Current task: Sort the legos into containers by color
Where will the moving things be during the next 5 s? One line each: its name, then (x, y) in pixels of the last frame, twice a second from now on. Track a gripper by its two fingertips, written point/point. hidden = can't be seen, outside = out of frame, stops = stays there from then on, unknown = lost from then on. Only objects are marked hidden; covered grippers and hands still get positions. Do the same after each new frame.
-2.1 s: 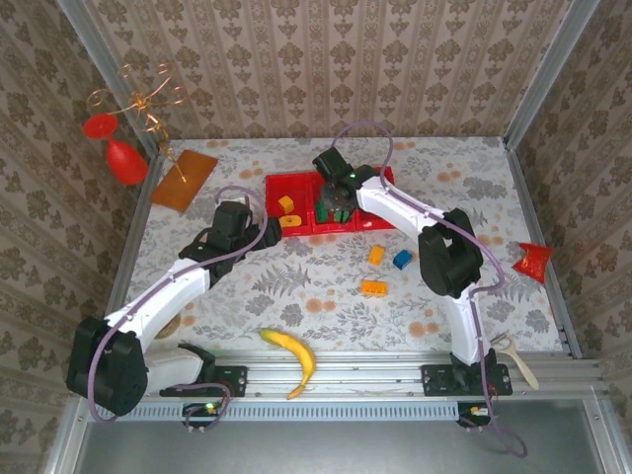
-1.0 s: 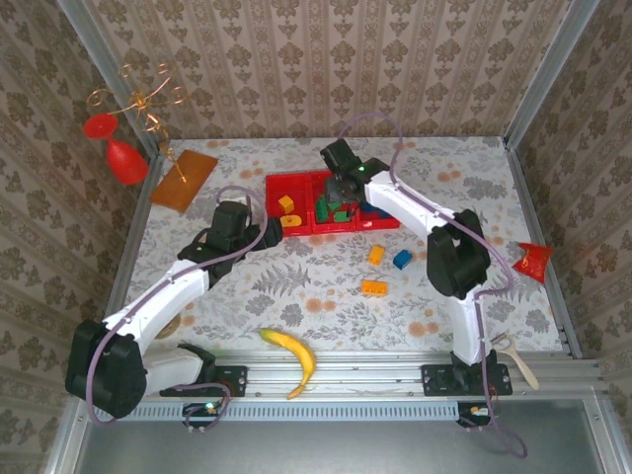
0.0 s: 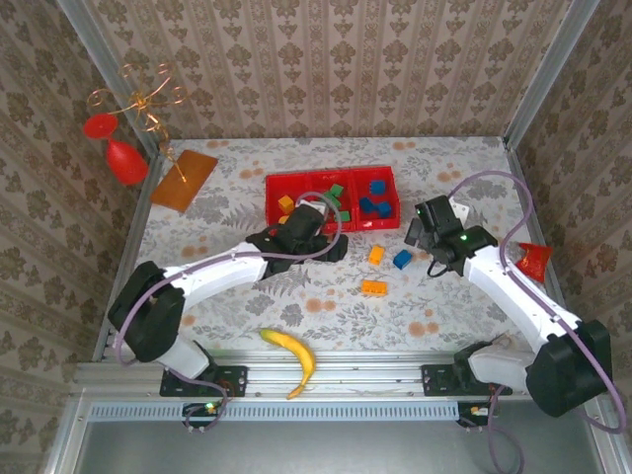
small yellow lego brick: (376, 255) (376, 255) hidden hidden hidden hidden hidden hidden hidden (294, 207) (294, 207)
robot's left gripper: (308, 236)/(340, 242) (342, 237)/(368, 244) (362, 246)/(383, 255) (364, 249)/(383, 258) (369, 251)/(377, 256) (347, 252)/(356, 257) (304, 233)/(314, 236) (282, 215)/(292, 217) (284, 199)/(296, 201) (280, 195)/(301, 197) (273, 193)/(303, 197)
robot's right gripper: (420, 232)/(456, 245) (431, 236)/(467, 251) (436, 237)/(472, 254) (437, 238)/(473, 254) (437, 238)/(473, 255) (437, 238)/(472, 256) (434, 237)/(469, 255) (431, 236)/(466, 254) (431, 237)/(465, 254) (426, 237)/(461, 254) (424, 240)/(458, 256)

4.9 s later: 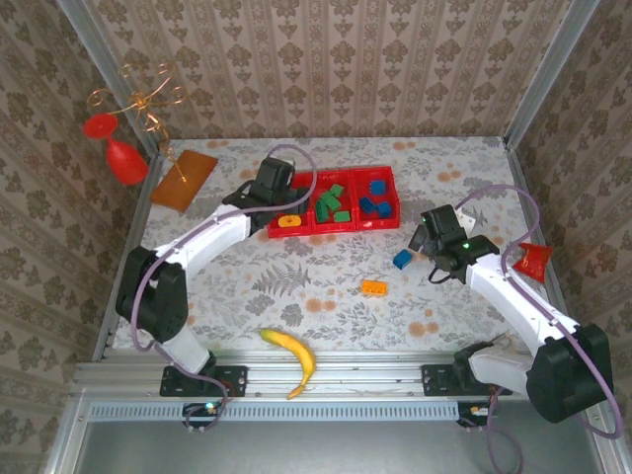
long yellow lego brick: (374, 287) (374, 287) (374, 287) (374, 287) (374, 287) (374, 287) (374, 287) (374, 286) (370, 276) (357, 259) (328, 225)
robot's left gripper: (273, 192)/(302, 195) (282, 213)/(315, 225) (316, 234)/(341, 258) (351, 260)/(362, 292) (373, 265)/(377, 299) (377, 274)/(378, 302) (372, 277)/(374, 298) (373, 279)/(374, 291) (370, 276)/(371, 287) (362, 258)/(365, 268) (332, 222)/(339, 231)

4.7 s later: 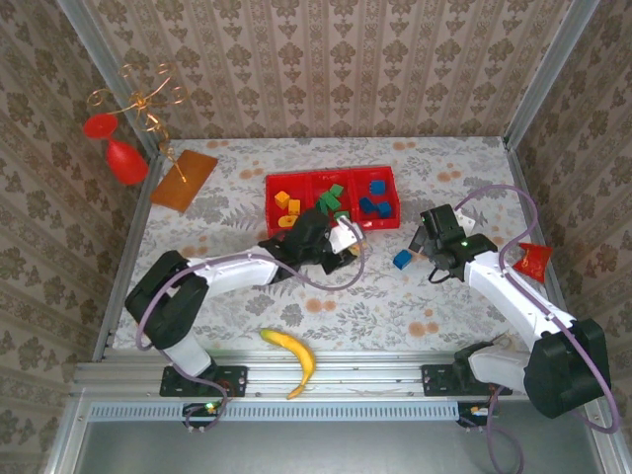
long yellow lego brick: (349, 249) (314, 209) (287, 184) (292, 184) (294, 190) (294, 199) stops
robot's left gripper: (350, 242)/(355, 251) (307, 208)/(316, 215) (279, 188)/(289, 191) (283, 183)/(293, 186) (285, 188)/(295, 192) (280, 186)/(297, 190) (259, 178)/(288, 183) (232, 203)/(269, 205) (219, 229)/(256, 229) stops
robot's right gripper: (425, 242)/(459, 258) (424, 242)/(459, 258) (423, 242)/(457, 258) (423, 242)/(457, 258) (421, 242)/(455, 259) (417, 250)/(451, 265) (407, 260)/(443, 271) (400, 266)/(433, 275) (391, 261)/(420, 268) (388, 259)/(414, 266) (387, 260)/(406, 264)

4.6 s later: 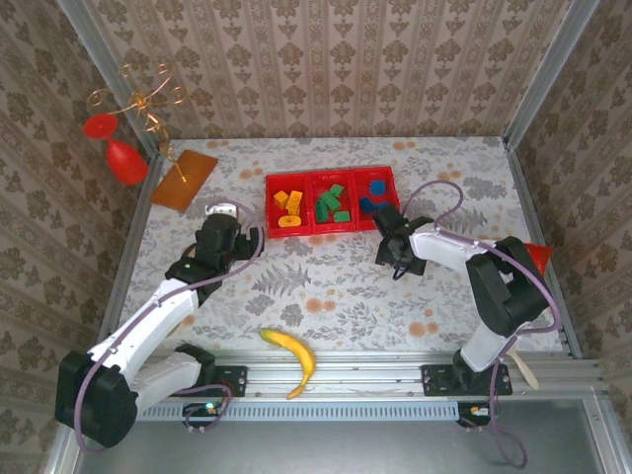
robot's left gripper: (216, 232)/(254, 231) (218, 234)/(255, 233) (220, 234)/(256, 233) (220, 235)/(256, 234) (214, 233)/(251, 231) (213, 235)/(250, 233) (207, 237)/(244, 233) (192, 236)/(230, 233) (183, 228)/(220, 227) (194, 226)/(229, 227) (191, 220)/(225, 222)
robot's right gripper: (388, 260)/(413, 266) (386, 259)/(405, 264) (387, 257)/(403, 261) (389, 250)/(400, 252) (379, 201)/(391, 202) (380, 193)/(392, 194) (376, 189)/(397, 190) (406, 203)/(444, 208) (439, 233)/(478, 240) (443, 236)/(481, 242) (440, 229)/(476, 235)

